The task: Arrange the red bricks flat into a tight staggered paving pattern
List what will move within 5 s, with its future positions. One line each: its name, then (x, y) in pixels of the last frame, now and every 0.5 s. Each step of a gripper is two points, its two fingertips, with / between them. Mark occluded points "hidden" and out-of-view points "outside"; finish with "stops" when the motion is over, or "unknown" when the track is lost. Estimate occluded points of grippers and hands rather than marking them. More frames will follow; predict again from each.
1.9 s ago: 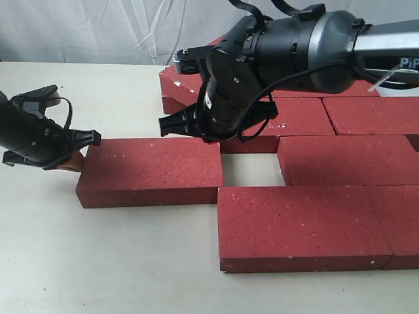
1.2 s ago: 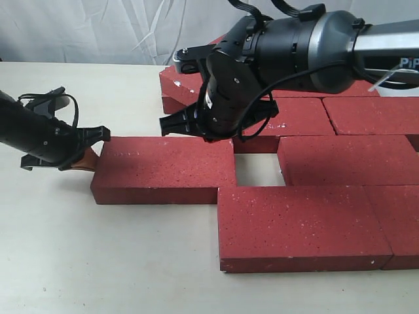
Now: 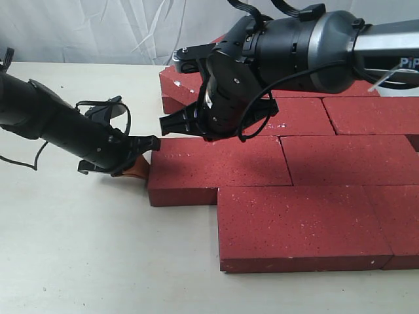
robot's left gripper: (154, 176)/(154, 176) (154, 175)/(154, 175) (125, 165)/(125, 165) (106, 127)/(107, 127) (109, 116)/(109, 116) (109, 114)/(109, 115) (115, 102)/(115, 103) (119, 78)/(119, 78) (121, 57)/(121, 57) (117, 56)/(117, 56) (116, 56)/(117, 56)
robot's right gripper: (209, 139)/(209, 139) (209, 139)/(209, 139) (208, 143)/(208, 143) (209, 153)/(209, 153) (193, 167)/(193, 167) (213, 148)/(213, 148) (260, 106)/(260, 106) (266, 88)/(266, 88) stops

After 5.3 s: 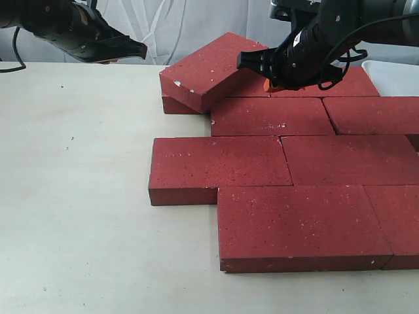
red brick with chipped edge: (213, 72) (213, 72) (213, 72) (213, 72) (213, 72) (212, 74) (212, 74) (212, 75) (212, 75) (211, 78) (213, 83)
robot's left gripper: (116, 56)/(117, 56) (116, 56)/(117, 56) (120, 48)/(121, 48) (125, 36)/(126, 36) (148, 71)/(148, 71) (150, 78)/(150, 78) (139, 50)/(139, 50) (138, 47)/(139, 47) (145, 73)/(146, 72) (153, 84)/(154, 84) (151, 85)/(151, 85)
robot's right gripper: (269, 89)/(269, 89) (269, 89)/(269, 89) (271, 77)/(271, 77) (273, 55)/(273, 55) (226, 97)/(226, 97) (185, 101)/(185, 101) (213, 75)/(213, 75) (270, 35)/(270, 35) (270, 54)/(270, 54) (266, 67)/(266, 67) (284, 81)/(284, 81)

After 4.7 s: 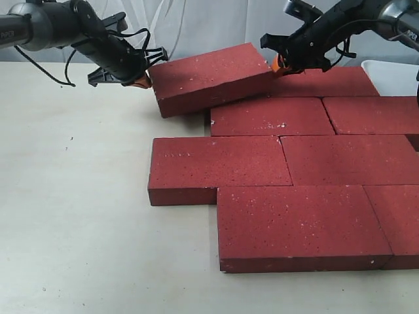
red brick with chipped edge: (211, 80) (214, 85) (209, 86) (178, 78) (147, 69) (109, 86) (107, 97) (105, 108) (107, 114) (112, 124) (113, 127)
robot's left gripper: (151, 84)/(151, 84) (144, 82)/(144, 82) (151, 87)/(151, 87) (137, 73)/(137, 73) (89, 62)/(89, 62) (54, 79)/(54, 79) (55, 80)/(56, 80) (55, 97)/(55, 97) (49, 98)/(49, 98) (42, 100)/(42, 100) (25, 89)/(25, 89)
robot's right gripper: (267, 75)/(267, 75) (284, 69)/(284, 69) (260, 76)/(260, 76) (251, 71)/(251, 71) (214, 63)/(214, 63) (178, 77)/(178, 77) (172, 101)/(172, 101) (169, 107)/(169, 107) (169, 111)/(169, 111) (183, 108)/(183, 108) (190, 87)/(190, 87)

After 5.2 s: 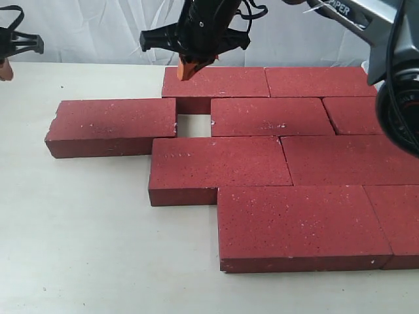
red brick with chipped edge: (113, 127) (113, 127) (113, 127) (113, 127) (113, 127) (113, 127) (113, 127) (113, 127) (131, 126) (143, 125) (150, 124)
robot's left gripper: (10, 76)/(11, 76) outside outside (23, 104)/(23, 104) (28, 134)/(29, 134) (30, 129)/(30, 129) (31, 123)/(32, 123) (51, 125)/(51, 125) (75, 125)/(75, 125) (87, 123)/(87, 123) (96, 121)/(97, 121)
robot's right gripper: (179, 79)/(179, 79) (180, 72)/(180, 72) (273, 100)/(273, 100) (324, 117)/(324, 117) (315, 81)/(315, 81) (314, 69)/(314, 69) stops

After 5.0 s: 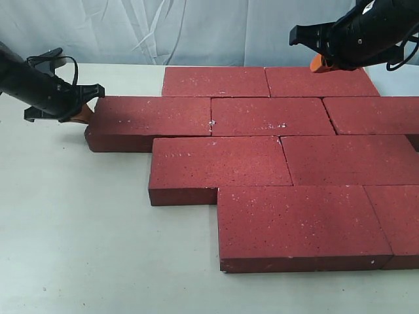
robot's left gripper: (96, 121)/(97, 121) (94, 124)/(94, 124) (84, 126)/(84, 125) (68, 104)/(68, 104) (38, 86)/(38, 86) (1, 70)/(1, 70) outside outside outside outside outside

